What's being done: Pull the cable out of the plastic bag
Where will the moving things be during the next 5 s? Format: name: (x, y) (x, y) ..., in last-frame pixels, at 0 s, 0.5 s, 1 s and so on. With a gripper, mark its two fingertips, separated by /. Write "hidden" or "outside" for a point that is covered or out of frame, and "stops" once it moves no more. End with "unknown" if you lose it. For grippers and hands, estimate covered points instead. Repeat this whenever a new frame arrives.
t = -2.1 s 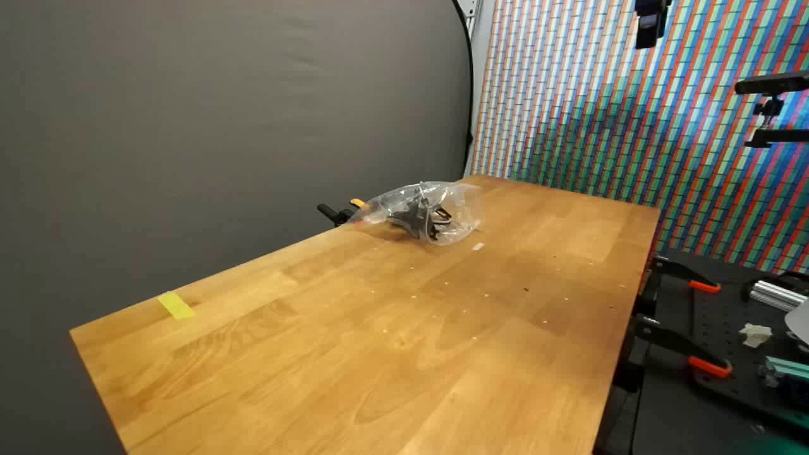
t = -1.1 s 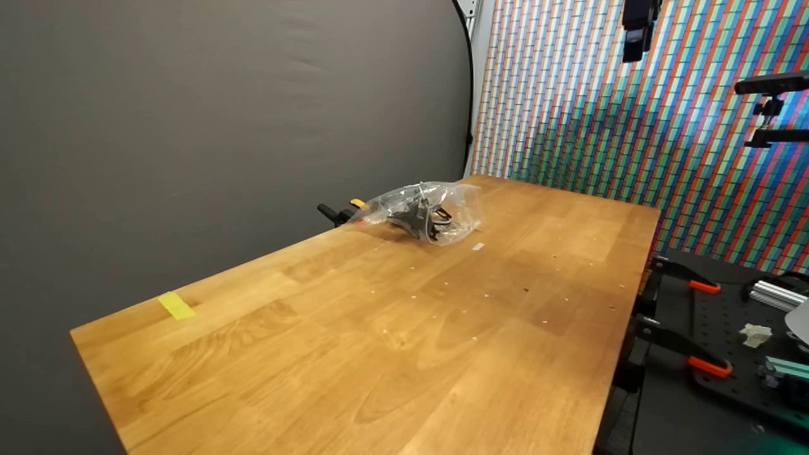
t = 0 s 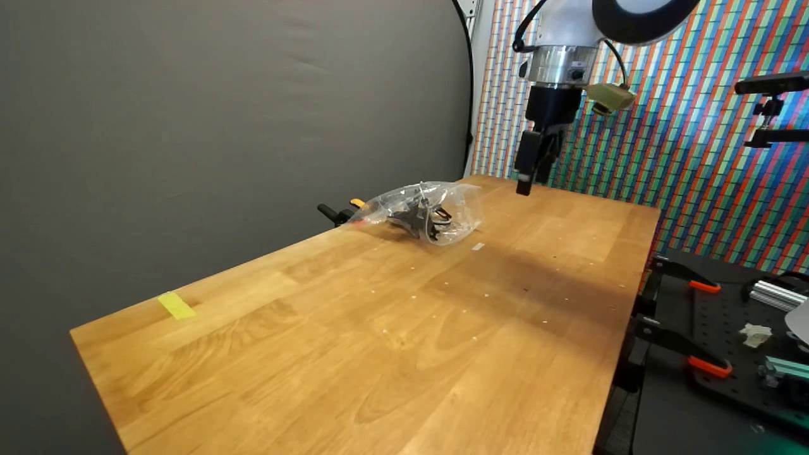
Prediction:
gripper: (539, 183)/(523, 194) (508, 205)/(483, 211) (479, 211)/(448, 206) (486, 216)/(458, 212) (478, 212)/(449, 204) (469, 215)/(442, 203) (457, 215)/(430, 201) (452, 213)/(425, 196) (447, 215)/(421, 196) (432, 212)/(417, 200) (424, 206)/(421, 204)

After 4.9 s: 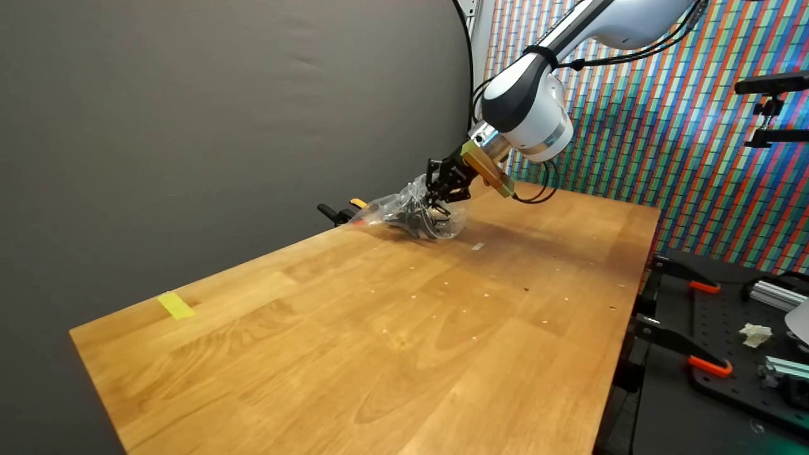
black and grey cable bundle: (421, 214) (431, 217) (441, 221) (470, 220) (510, 216) (566, 204) (583, 197) (535, 210) (492, 221) (455, 222) (435, 218)
clear plastic bag: (415, 210) (421, 215) (427, 220) (427, 223) stops
gripper: (424, 207)/(421, 204) (427, 209)/(425, 207) (452, 214)/(448, 212) (479, 199)/(475, 198) (513, 179)/(508, 178) (578, 157)/(572, 157) (588, 143)/(582, 145) (538, 168)/(533, 170) (484, 174)/(480, 177) (459, 179)/(453, 183) (465, 170)/(437, 188)

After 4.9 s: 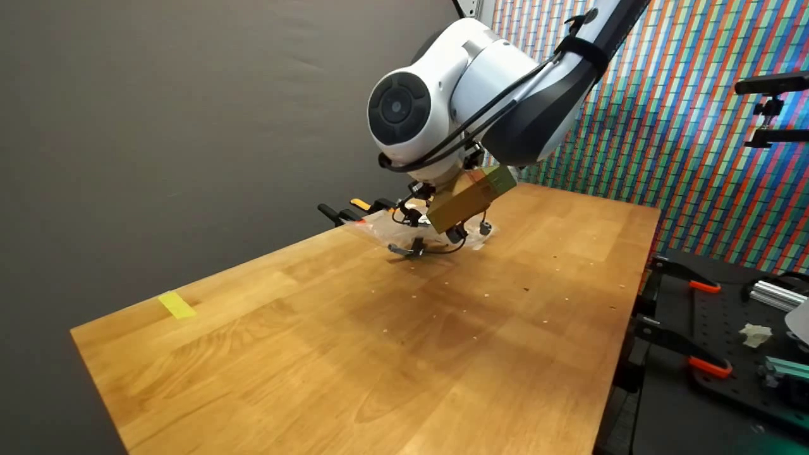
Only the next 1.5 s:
black and grey cable bundle: (437, 219) (422, 221) (418, 231) (418, 231)
gripper: (464, 173)/(439, 189) (466, 140)/(425, 164) (473, 149)/(430, 167) (495, 141)/(448, 149)

